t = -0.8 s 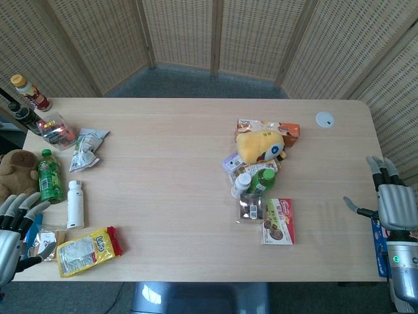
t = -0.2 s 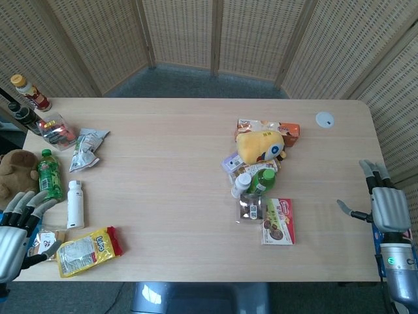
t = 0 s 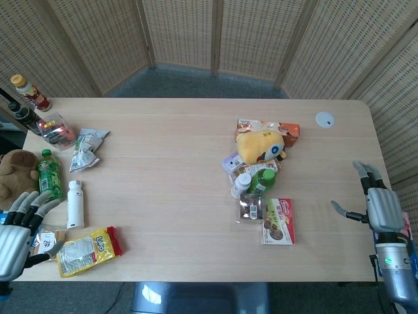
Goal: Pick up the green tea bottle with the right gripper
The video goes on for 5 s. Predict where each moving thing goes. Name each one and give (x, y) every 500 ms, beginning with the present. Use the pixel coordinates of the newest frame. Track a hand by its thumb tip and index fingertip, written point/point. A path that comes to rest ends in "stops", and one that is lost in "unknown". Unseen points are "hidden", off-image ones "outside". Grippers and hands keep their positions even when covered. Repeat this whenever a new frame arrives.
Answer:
green tea bottle: (261, 183) (261, 183) (261, 183) (261, 183) (261, 183) (261, 182) (260, 183) (260, 183) (262, 183) (265, 182) (270, 179)
left robot hand: (63, 241)/(61, 200) (69, 241)/(66, 200) (65, 241)/(62, 200) (65, 242)/(62, 200) (65, 241)/(62, 200) (61, 242)/(58, 200) (57, 243)/(54, 200) stops
right robot hand: (331, 201)/(353, 162) (302, 203)/(318, 164) (286, 192)/(300, 156) (283, 190)/(297, 156) (274, 194)/(287, 159) (264, 192)/(277, 157) (257, 194)/(270, 156) (253, 196)/(264, 156) (254, 192)/(265, 154) (257, 189)/(265, 158) (262, 184)/(267, 163)

